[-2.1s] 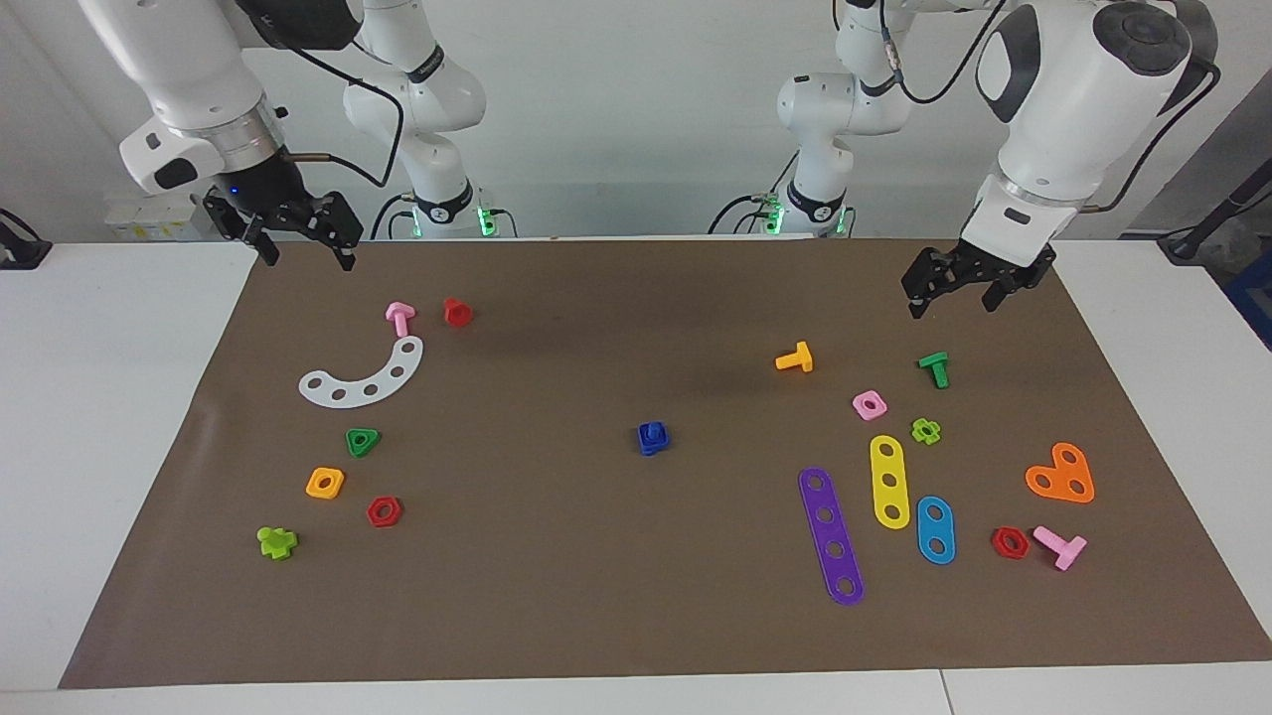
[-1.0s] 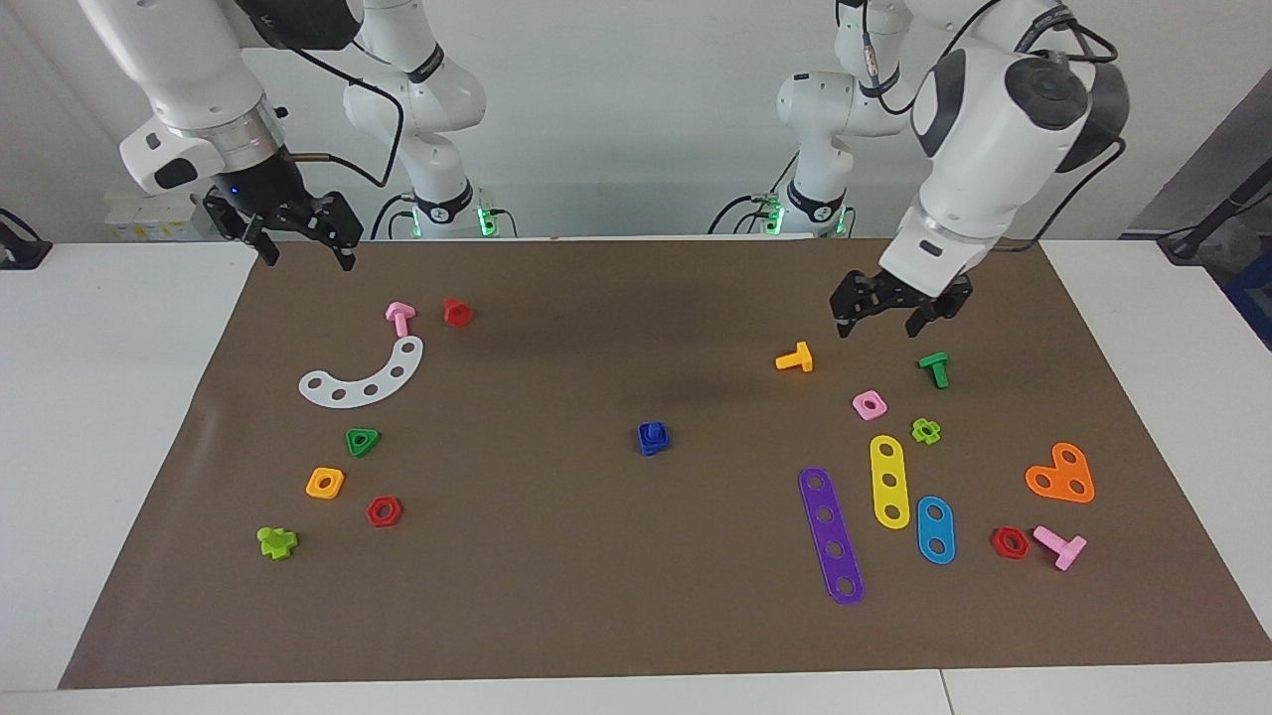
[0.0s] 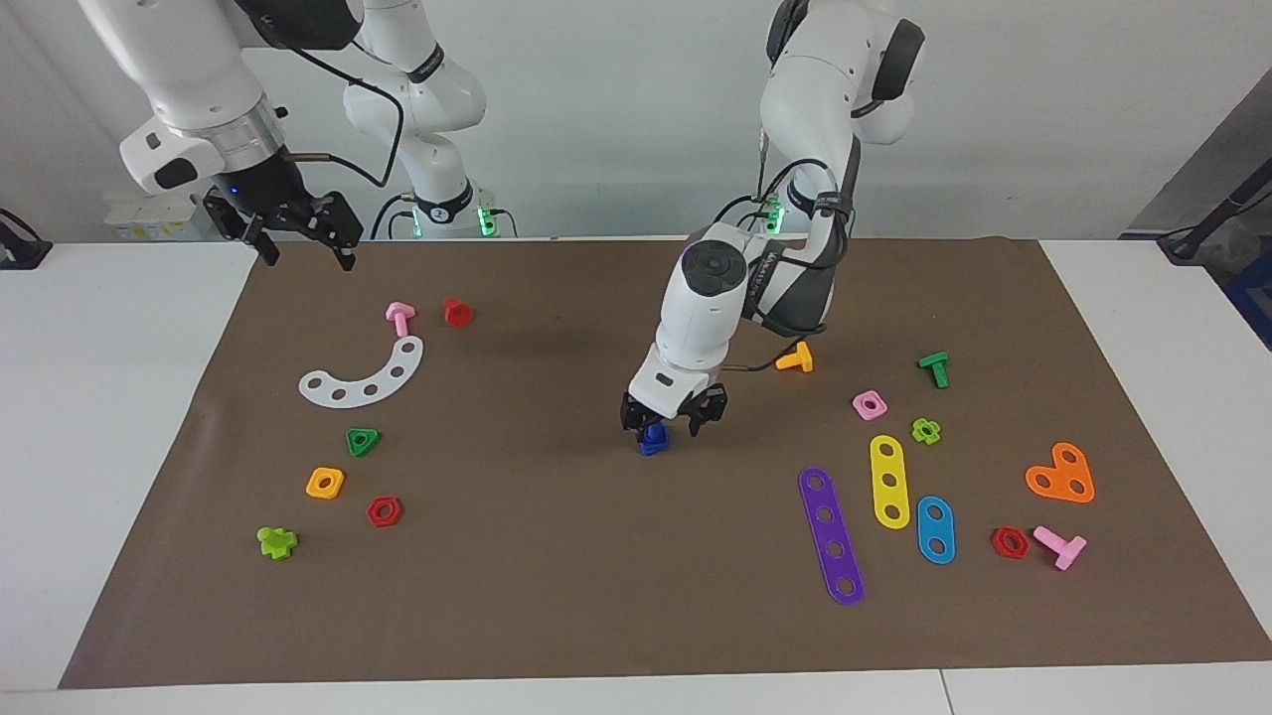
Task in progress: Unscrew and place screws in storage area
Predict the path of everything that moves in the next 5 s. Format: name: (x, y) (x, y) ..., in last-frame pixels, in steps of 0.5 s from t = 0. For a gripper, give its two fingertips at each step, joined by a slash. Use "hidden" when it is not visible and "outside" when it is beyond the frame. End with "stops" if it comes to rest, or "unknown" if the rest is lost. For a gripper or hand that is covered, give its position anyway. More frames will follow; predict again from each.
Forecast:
blue square nut: (652, 435) (652, 435) (652, 435) (652, 435) (652, 435) (656, 433) (704, 443) (822, 460) (822, 445) (815, 437) (815, 437)
robot's left gripper: (641, 436)/(691, 430) (630, 435)/(676, 430) (634, 437)/(675, 433) (632, 436)/(669, 433) (638, 437)/(664, 434) (642, 433)/(669, 430) (692, 442)/(719, 436) (809, 456)/(837, 453) (810, 436)/(836, 435) (814, 436)/(869, 434) (917, 409)/(976, 403)
robot's right gripper: (275, 259)/(346, 265) (275, 259)/(346, 265) (275, 259)/(346, 265) (275, 259)/(346, 265) (275, 259)/(346, 265) (275, 259)/(346, 265) (275, 259)/(346, 265) (275, 259)/(346, 265) (273, 259)/(344, 265) (287, 266)/(357, 269) (443, 341)/(509, 344)

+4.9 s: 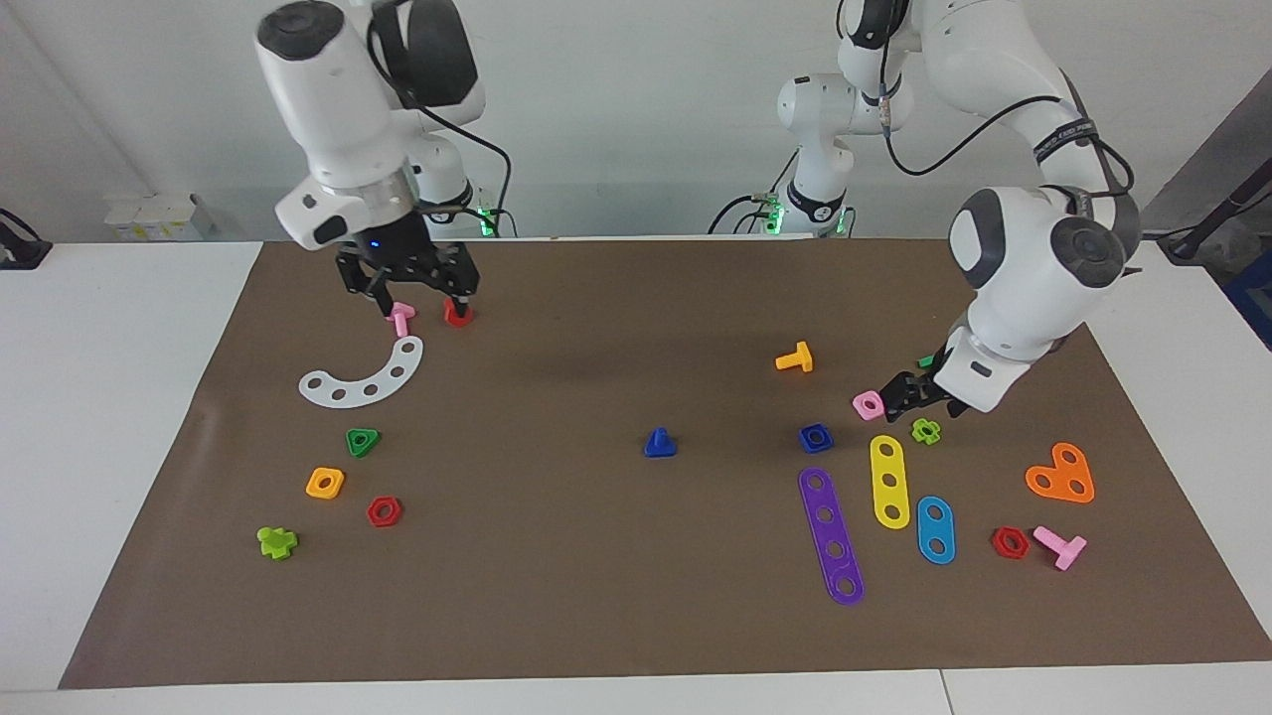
blue triangle-head screw: (660, 443) (660, 443) (660, 443) (660, 443) (660, 443) (660, 444) (614, 443) (474, 432) (411, 438) stops
robot's left gripper: (893, 415)/(951, 410) (954, 391)/(1015, 386) (964, 349)/(1032, 346) (945, 300)/(1014, 299) (940, 299)/(1008, 298) (946, 302)/(1015, 300) stops
robot's right gripper: (391, 312)/(459, 313) (578, 405)/(637, 409) (643, 446)/(693, 448) (647, 437)/(684, 439) (649, 437)/(680, 438) (657, 439)/(669, 440) (639, 445)/(650, 445) (465, 425)/(478, 425) (405, 433)/(416, 432) (397, 428)/(408, 428) (375, 428)/(416, 426)

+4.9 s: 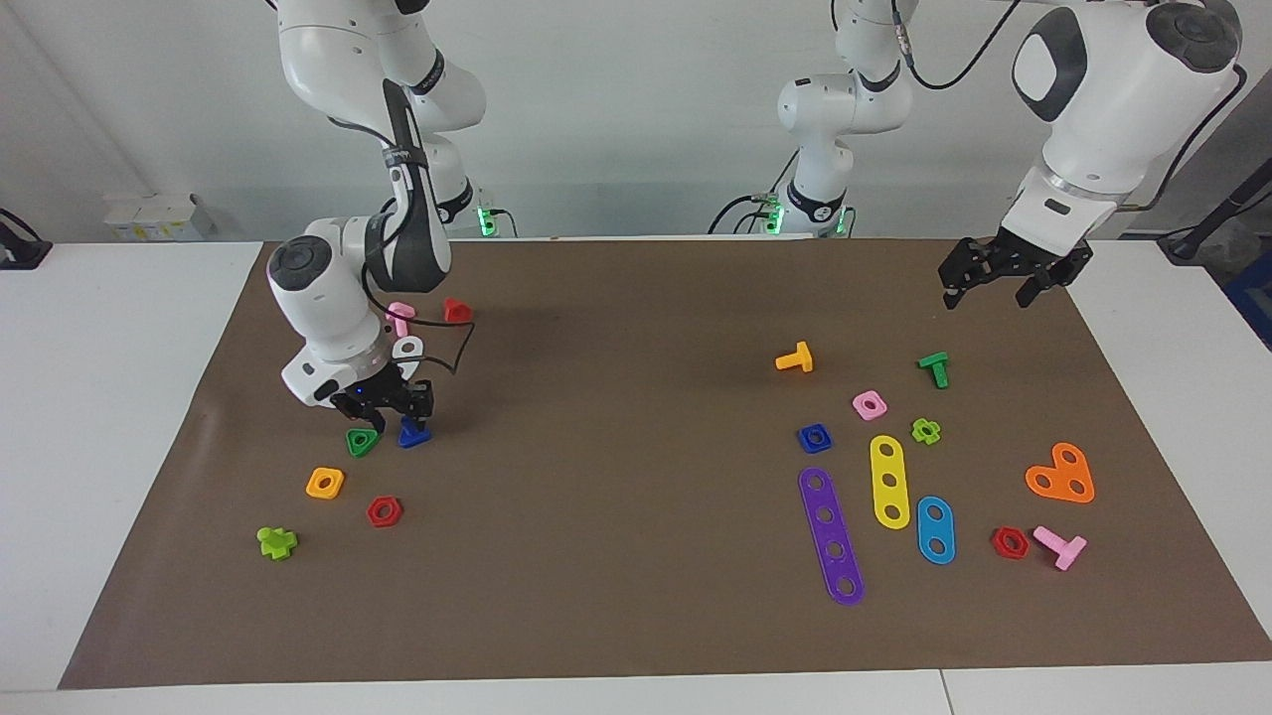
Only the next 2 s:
robot's right gripper: (383, 428)/(418, 427) (297, 354)/(364, 353) (252, 251)/(323, 256) stops

